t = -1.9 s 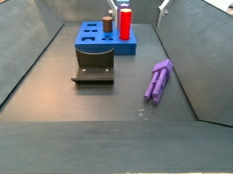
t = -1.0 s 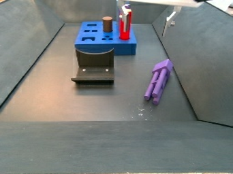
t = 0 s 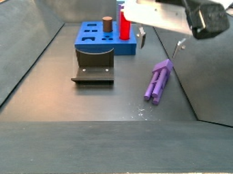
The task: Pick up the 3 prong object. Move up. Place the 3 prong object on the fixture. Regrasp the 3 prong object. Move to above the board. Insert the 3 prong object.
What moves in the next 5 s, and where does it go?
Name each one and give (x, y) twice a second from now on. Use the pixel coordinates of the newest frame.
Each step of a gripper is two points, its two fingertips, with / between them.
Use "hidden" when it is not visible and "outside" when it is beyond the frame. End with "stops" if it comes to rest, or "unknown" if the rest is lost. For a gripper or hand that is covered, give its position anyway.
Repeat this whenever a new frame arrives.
purple three-prong object: (159, 80) (159, 80) (159, 80) (159, 80) (160, 81) (160, 80) (160, 80) (161, 73) (164, 63) (168, 49) (171, 37)
gripper: (143, 48)/(172, 57) (145, 56)/(171, 65) (147, 63)/(171, 73) (153, 68)/(177, 77) (157, 70)/(172, 75) (159, 70)/(170, 74) (159, 69)/(170, 73) (161, 63)/(172, 67) (163, 53)/(175, 58) (166, 42)/(179, 46) (170, 26)/(184, 30)

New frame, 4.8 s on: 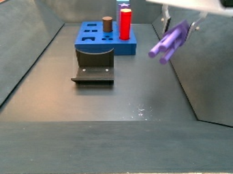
purple three-prong object: (171, 41) (170, 30) (170, 20) (159, 18) (146, 19) (131, 20) (115, 23) (100, 25) (98, 34) (98, 46) (97, 48)
gripper: (169, 33)/(182, 37) (170, 19)/(185, 22) (158, 15)/(173, 17) (148, 12)/(162, 14) (137, 12)/(150, 14) (120, 13)/(133, 14) (105, 12)/(118, 13) (90, 11)/(103, 11) (89, 9)/(102, 9) (91, 32)/(102, 32) (91, 39)/(102, 39)

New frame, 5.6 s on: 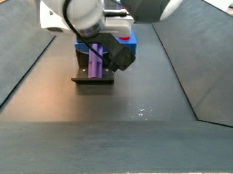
gripper: (83, 38)/(109, 39) (79, 19)/(107, 20) outside outside outside outside outside outside outside outside (80, 21)/(109, 19)

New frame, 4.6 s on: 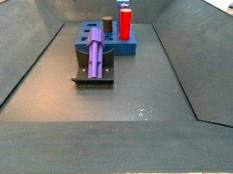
purple three-prong object: (95, 52) (95, 52) (95, 51) (94, 50) (92, 39) (90, 20) (89, 1) hidden hidden hidden hidden
gripper: (78, 1)/outside (81, 25)/(109, 23) (82, 42)/(108, 40) (90, 48)/(101, 47) (87, 36)/(99, 35) (84, 17)/(98, 16) outside outside outside outside outside

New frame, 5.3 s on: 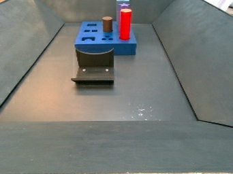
purple three-prong object: hidden hidden hidden hidden hidden hidden (108, 0) (107, 0) (106, 8) (106, 16) (107, 17)
gripper: outside outside outside outside outside outside outside outside outside (107, 5)/(112, 7) (108, 7)/(112, 10)

